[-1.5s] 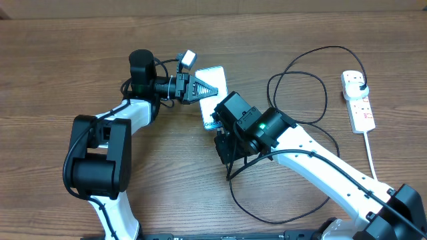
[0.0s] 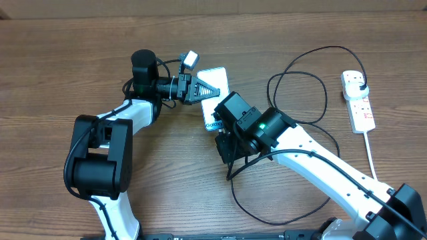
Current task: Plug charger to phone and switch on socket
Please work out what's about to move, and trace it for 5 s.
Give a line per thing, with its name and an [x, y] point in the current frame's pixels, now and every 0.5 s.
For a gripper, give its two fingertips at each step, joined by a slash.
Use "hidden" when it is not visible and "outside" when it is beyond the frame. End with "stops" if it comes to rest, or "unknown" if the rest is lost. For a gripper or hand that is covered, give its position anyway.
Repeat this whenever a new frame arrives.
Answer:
robot's right gripper: [225, 150]/[226, 150] [224, 151]/[224, 151] [225, 151]/[225, 151] [225, 151]/[225, 151] [225, 151]/[225, 151] [225, 150]/[225, 150] [226, 146]/[226, 146] [222, 142]/[229, 140] [214, 133]/[243, 125] [249, 125]/[292, 122] [246, 125]/[285, 130]

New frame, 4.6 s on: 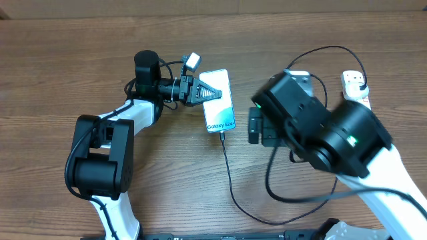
Galaxy smartphone: [217, 101] [217, 101] [217, 101] [217, 101] [217, 101] [217, 101] [217, 101] [216, 100] [214, 98] [220, 98] [239, 101]
robot's left gripper: [221, 95]/[221, 95] [221, 95]/[221, 95] [221, 95]/[221, 95] [221, 95]/[221, 95] [221, 95]/[221, 95] [221, 95]/[221, 95] [221, 95]/[221, 95] [221, 95]/[221, 95] [219, 93]/[219, 93] [221, 94]/[221, 94] [241, 95]/[241, 95]
robot's right gripper: [257, 122]/[301, 123] [240, 124]/[278, 129] [238, 132]/[275, 136] [223, 135]/[259, 134] [231, 147]/[265, 144] [224, 151]/[248, 148] [217, 150]/[235, 148] [220, 147]/[221, 147] [223, 142]/[223, 142] [209, 141]/[230, 133] [240, 136]/[281, 123]

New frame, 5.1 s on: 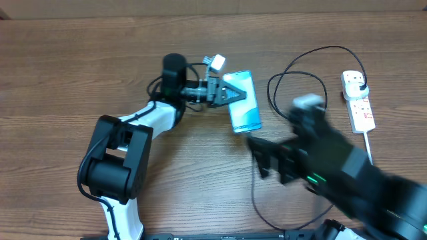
Galaxy smartphone: [242, 101] [231, 116] [227, 119] [227, 120] [229, 127] [224, 127] stops
robot's left gripper: [246, 94]/[246, 94] [244, 103]/[245, 103] [229, 108]/[229, 108] [234, 121]/[234, 121] [228, 124]/[234, 122] [218, 124]/[231, 119] [212, 122]/[235, 115] [196, 122]/[222, 117] [164, 127]/[193, 124] [138, 110]/[176, 104] [128, 117]/[167, 111]
robot's right gripper: [255, 141]/[297, 127] [293, 146]/[334, 138] [267, 139]/[306, 136] [256, 140]/[296, 137] [255, 139]/[295, 137] [243, 137]/[283, 137] [239, 134]/[277, 140] [238, 134]/[276, 141] [239, 134]/[276, 141] [240, 131]/[278, 139] [237, 130]/[267, 135]

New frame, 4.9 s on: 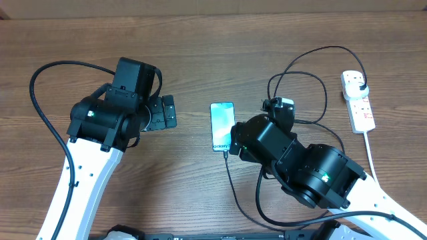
robot's left gripper: [128, 117]/[167, 111] [128, 117]/[167, 111] [110, 124]/[153, 117] [63, 155]/[109, 140] [45, 183]/[92, 168] [50, 222]/[96, 201] outside/[96, 237] outside outside outside outside
robot's right gripper: [236, 130]/[269, 137] [260, 136]/[272, 141] [308, 126]/[311, 129] [344, 111]/[344, 111] [355, 108]/[355, 108] [351, 98]/[351, 98] [351, 98]/[351, 98] [352, 93]/[352, 93] [348, 95]/[348, 95] [345, 95]/[345, 95] [348, 89]/[348, 89]

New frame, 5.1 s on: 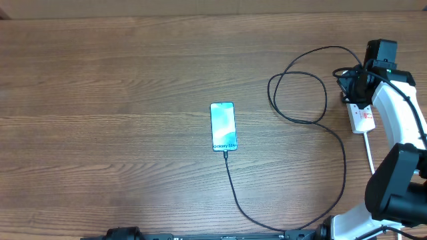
robot's right gripper: [349, 89]/[349, 89] [348, 92]/[348, 92] [347, 92]/[349, 94] [347, 96]/[347, 96] [346, 97]/[346, 97] [378, 103]/[378, 103] [371, 101]/[371, 101] [369, 98]/[369, 98] [367, 100]/[367, 100] stops

